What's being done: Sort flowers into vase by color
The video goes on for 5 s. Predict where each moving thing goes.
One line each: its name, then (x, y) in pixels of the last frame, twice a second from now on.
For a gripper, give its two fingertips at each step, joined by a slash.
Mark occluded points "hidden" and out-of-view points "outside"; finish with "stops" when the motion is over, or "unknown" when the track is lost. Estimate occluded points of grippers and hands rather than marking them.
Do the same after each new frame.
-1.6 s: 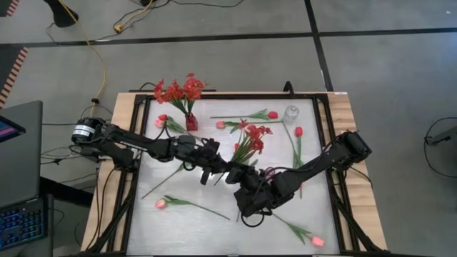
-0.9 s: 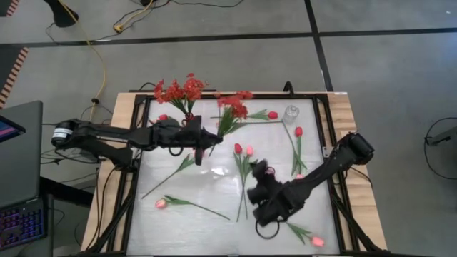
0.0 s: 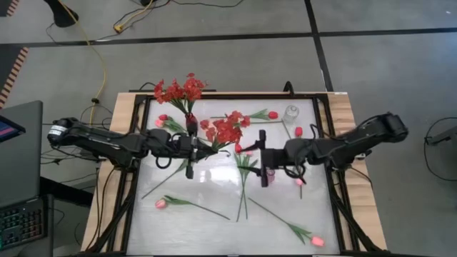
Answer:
red flower bunch: (225, 133) (225, 134) (225, 135) (226, 136) (219, 124) (211, 111) (201, 102) (200, 99) (196, 100) (194, 102) (193, 103)
robot's left gripper: (218, 152)/(218, 152) (219, 149)/(219, 150) (219, 148)/(219, 148) (218, 147)/(218, 149) (198, 132)/(201, 142) (176, 126)/(181, 133) (178, 129)/(182, 137) (172, 127)/(175, 134) stops
robot's right gripper: (237, 165)/(236, 150) (224, 155)/(223, 140) (214, 155)/(213, 141) (213, 145)/(213, 143) (213, 130)/(214, 128) (197, 116)/(198, 115) (190, 107)/(191, 106) (193, 103)/(193, 102) (191, 108)/(192, 107) (189, 112)/(189, 110) (187, 113)/(191, 106)

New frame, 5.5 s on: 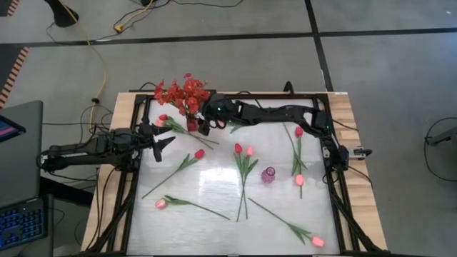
red tulip: (177, 171) (177, 171) (177, 171) (177, 171) (177, 171) (177, 171) (177, 171) (177, 171) (183, 169) (204, 161) (215, 146)
robot's left gripper: (173, 130)/(176, 137) (173, 130)/(176, 138) (174, 133)/(176, 140) (177, 134)/(180, 141) (183, 147)/(187, 153) (176, 164)/(180, 170) (175, 165)/(179, 172) (176, 167)/(179, 173) (183, 170)/(184, 170) (203, 165)/(203, 165) (214, 144)/(214, 144)
robot's right gripper: (192, 117)/(196, 106) (210, 124)/(213, 112) (233, 133)/(235, 121) (252, 133)/(253, 120) (263, 137)/(264, 124) (260, 158)/(261, 145) (260, 158)/(261, 145) (261, 158)/(262, 144) (267, 151)/(270, 138) (267, 147)/(270, 134) (247, 152)/(248, 138)

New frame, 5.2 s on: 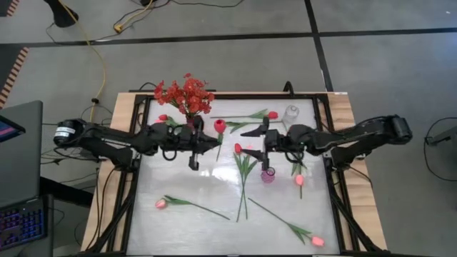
red tulip: (219, 141) (236, 143) (236, 137) (238, 134) (257, 114) (281, 90) (292, 83) (295, 82) (296, 83) (296, 85) (299, 82)
robot's left gripper: (222, 143)/(222, 143) (237, 146)/(237, 146) (237, 140)/(237, 140) (237, 139)/(237, 141) (230, 133)/(231, 144) (220, 139)/(221, 150) stops
robot's right gripper: (239, 150)/(240, 135) (234, 153)/(233, 139) (233, 151)/(233, 139) (233, 141)/(233, 141) (253, 120)/(253, 120) (282, 90)/(282, 90) (292, 87)/(293, 86) (294, 84)/(295, 83) (296, 84)/(297, 84) (296, 88)/(296, 88) (298, 83)/(299, 83)

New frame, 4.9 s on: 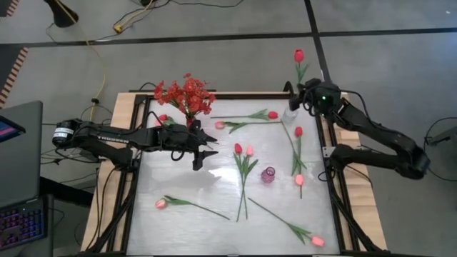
red tulip: (298, 82) (300, 83) (296, 87) (291, 91) (288, 94) stops
robot's left gripper: (217, 141)/(218, 152) (217, 139)/(219, 150) (217, 140)/(218, 150) (217, 140)/(219, 150) (217, 140)/(218, 150) (209, 155)/(209, 165) (211, 166)/(211, 176) (233, 178)/(229, 188) (246, 178)/(240, 184) (243, 178)/(239, 181) (240, 176)/(240, 176)
robot's right gripper: (297, 85)/(298, 85) (296, 86)/(297, 85) (293, 89)/(294, 88) (292, 94)/(294, 93) (292, 105)/(299, 99) (289, 129)/(294, 124) (281, 158)/(283, 150) (279, 173)/(280, 164) stops

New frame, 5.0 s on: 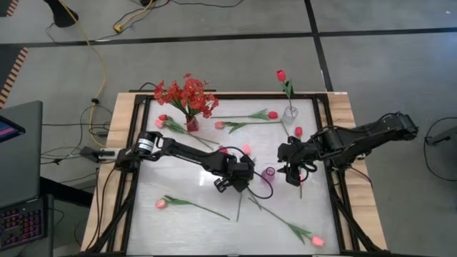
red tulip: (239, 176) (233, 166) (235, 157) (236, 151) (237, 152) (235, 153) (238, 142) (252, 124) (272, 103) (293, 82) (307, 85)
robot's left gripper: (240, 176)/(240, 176) (234, 168)/(234, 168) (237, 152)/(237, 152) (240, 152)/(240, 152) (240, 154)/(240, 154) (241, 153)/(240, 154) (239, 154)/(235, 160) (214, 165)/(211, 175) (197, 166)/(196, 175) (196, 158)/(196, 167) (197, 158)/(197, 167)
robot's right gripper: (278, 172)/(279, 163) (266, 169)/(267, 160) (253, 161)/(255, 155) (245, 165)/(246, 159) (244, 164)/(245, 160) (244, 161)/(244, 161) (244, 154)/(244, 154) (259, 123)/(259, 123) (281, 100)/(282, 100) (292, 95)/(292, 94) (304, 93)/(304, 92)

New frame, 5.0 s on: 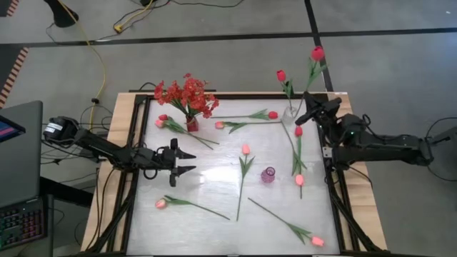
red tulip: (307, 85) (304, 84) (303, 83) (302, 81) (294, 83) (293, 89) stops
robot's right gripper: (304, 93)/(304, 92) (301, 91)/(301, 91) (297, 91)/(297, 91) (300, 87)/(300, 87) (293, 91)/(293, 90) (291, 92)/(294, 91) (292, 95)/(298, 93) (286, 111)/(292, 107) (291, 144)/(297, 142) (294, 150)/(301, 148) (299, 151)/(306, 149)

